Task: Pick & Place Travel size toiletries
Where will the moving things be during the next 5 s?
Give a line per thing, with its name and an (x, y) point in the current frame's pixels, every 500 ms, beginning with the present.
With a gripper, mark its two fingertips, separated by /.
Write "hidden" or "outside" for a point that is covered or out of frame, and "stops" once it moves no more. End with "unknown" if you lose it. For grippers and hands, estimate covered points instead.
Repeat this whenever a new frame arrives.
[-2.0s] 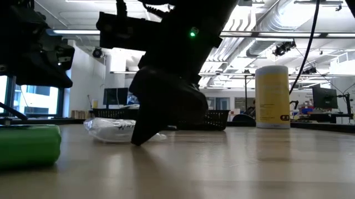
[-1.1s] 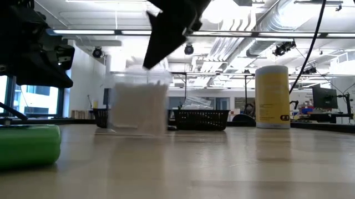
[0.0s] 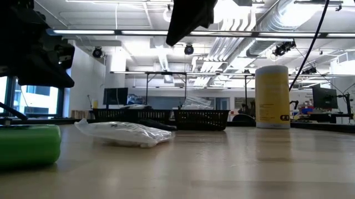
white packet in clear plastic bag: (126, 133) (126, 133) (126, 133) (126, 133) (126, 133) (125, 133) (125, 133) (128, 129) (134, 105) (148, 90) (167, 89)
robot's right gripper: (169, 44)/(169, 44) (148, 83)/(148, 83) (133, 74)/(133, 74) (133, 69)/(136, 74) (145, 70)/(148, 72) (143, 136)/(143, 123) (135, 150)/(137, 133) (137, 141)/(138, 139) (134, 94)/(134, 94) (159, 39)/(159, 39) (179, 47)/(179, 47)

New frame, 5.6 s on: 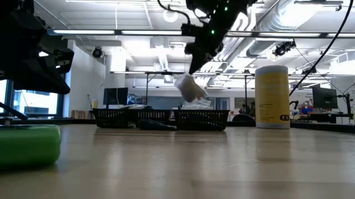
white packet in clear plastic bag: (190, 88) (200, 96) (206, 106) (204, 106) (201, 106) stops
robot's left gripper: (68, 91)/(68, 91) (68, 92)/(68, 92) (70, 91)/(70, 91) (70, 91)/(70, 91) (70, 91)/(70, 91) (70, 91)/(70, 91) (70, 91)/(70, 91) (72, 85)/(72, 85) (63, 67)/(63, 67) (39, 58)/(39, 58) outside
robot's right gripper: (189, 73)/(189, 73) (195, 82)/(195, 82) (203, 99)/(203, 99) (199, 97)/(202, 96) (199, 71)/(202, 70) (197, 37)/(201, 40) outside/(190, 3) outside (142, 15)/(142, 15) (113, 38)/(113, 38) (116, 42)/(116, 42)

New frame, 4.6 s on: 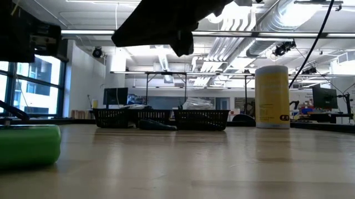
small green bottle: (17, 147) (17, 147) (17, 147) (29, 146) (106, 141) (161, 137) (172, 137) stops
robot's left gripper: (31, 57)/(30, 57) outside outside outside (41, 157)/(41, 157) (125, 137)/(125, 137) (116, 83)/(116, 83) (124, 33)/(124, 33) (96, 54)/(96, 54) (97, 65)/(97, 65) (97, 66)/(97, 66)
robot's right gripper: (113, 38)/(113, 38) (115, 36)/(115, 36) (111, 59)/(111, 59) (113, 49)/(113, 49) (121, 13)/(121, 13) outside outside outside (153, 33)/(153, 33) (152, 52)/(152, 52) (158, 52)/(158, 52)

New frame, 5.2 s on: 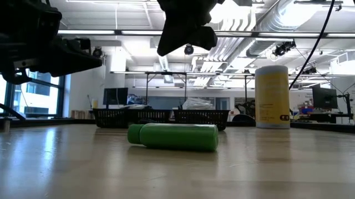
small green bottle: (172, 137) (172, 137) (172, 137) (173, 137) (177, 137) (191, 135) (211, 133) (219, 121) (192, 116) (161, 96) hidden
robot's left gripper: (97, 68)/(97, 68) (96, 74)/(96, 74) (97, 74)/(97, 74) (98, 77)/(98, 77) (99, 78)/(99, 78) (99, 78)/(99, 78) (99, 79)/(99, 79) (99, 79)/(99, 79) (99, 79)/(99, 79) (97, 83)/(97, 83) (97, 85)/(97, 85)
robot's right gripper: (158, 53)/(158, 53) (157, 86)/(157, 86) (135, 70)/(140, 79) (131, 120)/(142, 129) (129, 137)/(141, 145) (159, 150)/(163, 152) (166, 143)/(169, 145) (186, 125)/(189, 125) (164, 115)/(167, 116) (140, 84)/(144, 86) (142, 78)/(146, 80)

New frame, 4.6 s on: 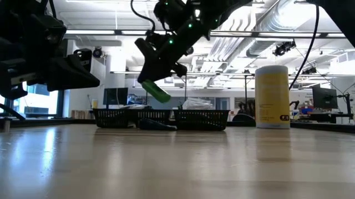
robot's right gripper: (138, 80)/(142, 82) (143, 79)/(147, 80) (142, 75)/(150, 77) (132, 44)/(135, 46) (140, 51)/(141, 51) (142, 51)/(142, 51) (142, 51)/(142, 51) (145, 55)/(145, 55) (151, 84)/(154, 85) (135, 96)/(135, 96) (143, 106)/(143, 106)

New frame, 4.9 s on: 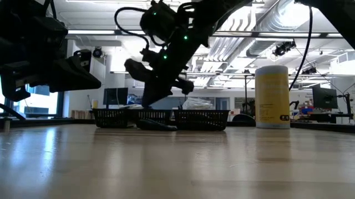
robot's left gripper: (99, 86)/(99, 86) (99, 86)/(99, 86) (101, 86)/(101, 86) (104, 82)/(104, 82) (106, 77)/(106, 77) stops
robot's right gripper: (143, 106)/(143, 106) (149, 120)/(149, 120) (145, 102)/(145, 102) (143, 101)/(143, 101) (141, 113)/(141, 113) (159, 115)/(159, 115) (154, 121)/(154, 121) (156, 121)/(156, 121) (154, 120)/(154, 120) (157, 129)/(158, 129) (155, 118)/(155, 118)

